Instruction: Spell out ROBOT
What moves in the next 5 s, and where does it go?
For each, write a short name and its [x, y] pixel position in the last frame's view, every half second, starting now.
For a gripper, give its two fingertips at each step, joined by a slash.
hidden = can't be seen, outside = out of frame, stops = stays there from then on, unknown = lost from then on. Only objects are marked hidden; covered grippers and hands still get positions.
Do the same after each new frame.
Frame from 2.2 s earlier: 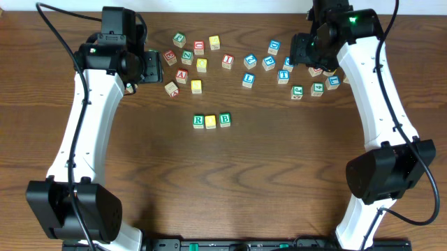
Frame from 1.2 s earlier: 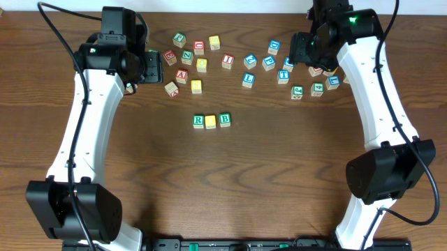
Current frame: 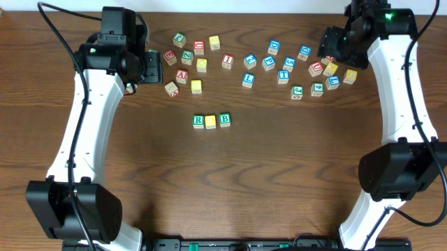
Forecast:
robot's left gripper: [135, 71]/[159, 70] [135, 71]/[159, 70] [135, 71]/[159, 70] [135, 70]/[159, 69] [133, 65]/[157, 64] [129, 60]/[153, 57] [128, 50]/[153, 46] [130, 53]/[155, 50] stops
robot's right gripper: [322, 51]/[347, 59] [322, 52]/[347, 59] [307, 52]/[333, 58] [301, 53]/[327, 58] [299, 53]/[325, 58] [299, 53]/[325, 58] [299, 54]/[325, 59] [289, 56]/[315, 60] [286, 56]/[313, 60] [286, 62]/[312, 66] [315, 56]/[340, 64]

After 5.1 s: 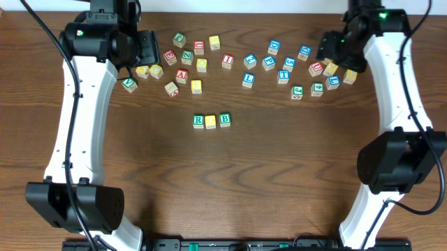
robot's left gripper: [130, 55]/[155, 52] [130, 55]/[155, 52] [130, 55]/[155, 52] [138, 56]/[148, 55] [143, 63]/[147, 63] [140, 67]/[150, 65] [95, 70]/[120, 63] [85, 74]/[122, 64] stops
robot's right gripper: [321, 55]/[346, 64] [319, 52]/[344, 61] [311, 53]/[334, 60] [308, 60]/[317, 62] [291, 68]/[291, 68] [271, 57]/[276, 58] [209, 49]/[226, 50] [192, 54]/[209, 52] [191, 55]/[206, 54] [194, 59]/[208, 59] [201, 61]/[208, 61]

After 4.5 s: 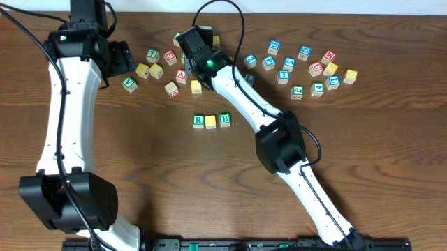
robot's right gripper: [194, 59]/[208, 59] [201, 61]/[208, 61] [205, 62]/[212, 62] [247, 54]/[255, 54] [245, 97]/[252, 96] [237, 111]/[243, 110] [233, 112]/[240, 111] [233, 113]/[240, 112] [232, 116]/[242, 115] [233, 116]/[243, 114] [252, 114]/[261, 113]

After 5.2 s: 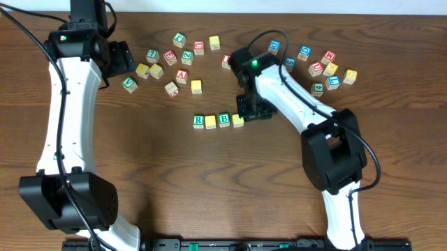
robot's right gripper: [251, 120]/[260, 119] [247, 125]/[256, 124] [242, 123]/[251, 122] [239, 125]/[247, 124] [238, 119]/[248, 118] [237, 71]/[253, 70] [242, 61]/[258, 62] [264, 56]/[284, 59] [281, 65]/[301, 67] [278, 71]/[291, 72] [280, 73]/[287, 73]

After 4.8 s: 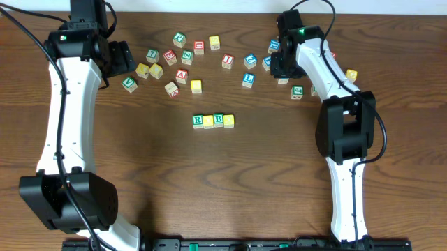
blue T block: [283, 77] [284, 79] [269, 88] [249, 108] [243, 116] [242, 118] stops
robot's left gripper: [85, 75]/[122, 64] [85, 75]/[122, 64] [85, 75]/[122, 64] [85, 74]/[122, 64] [85, 75]/[122, 64] [85, 74]/[122, 64] [85, 75]/[122, 64] [85, 75]/[122, 64] [85, 74]/[122, 64] [108, 78]/[134, 70] [161, 102]/[162, 102]
robot's right gripper: [279, 73]/[288, 73] [282, 74]/[288, 75] [270, 80]/[276, 80] [243, 108]/[249, 107] [239, 115]/[245, 114] [238, 114]/[244, 114] [238, 116]/[244, 115] [236, 116]/[246, 115] [239, 107]/[250, 106] [272, 90]/[287, 91] [274, 86]/[299, 88]

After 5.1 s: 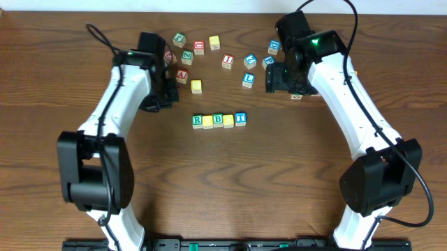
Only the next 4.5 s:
green R block: [198, 121] [198, 121] [200, 122] [207, 124] [210, 125] [211, 127] [212, 129] [213, 130] [215, 129] [217, 125]
yellow O block: [207, 122] [207, 122] [210, 122] [218, 125] [223, 127] [223, 129] [224, 129] [224, 129] [226, 127] [227, 125]
green B block: [218, 120] [218, 120] [220, 121] [228, 122] [233, 123] [233, 124] [233, 124] [233, 124] [235, 123] [238, 122]
yellow O block: [228, 121] [228, 121] [230, 121] [238, 122] [243, 122] [243, 122] [243, 122] [244, 122] [245, 121] [248, 121]
blue T block: [240, 119] [240, 119] [242, 119] [248, 119] [252, 119] [253, 119] [253, 118] [253, 118] [255, 118] [258, 118]
robot's left gripper: [166, 105]/[167, 104] [180, 115]/[181, 115] [191, 117]/[192, 117] [201, 119]/[202, 119] [207, 117]/[208, 117] [193, 122]/[194, 122] [200, 126]/[201, 126] [205, 134]/[206, 134] [208, 130]/[209, 130] [210, 126]/[211, 126]
robot's right gripper: [272, 86]/[301, 88] [270, 85]/[305, 86] [272, 84]/[307, 86] [273, 85]/[307, 87] [273, 91]/[306, 93] [271, 88]/[304, 90] [276, 85]/[308, 87] [284, 83]/[316, 86] [282, 89]/[312, 92] [279, 106]/[295, 107]

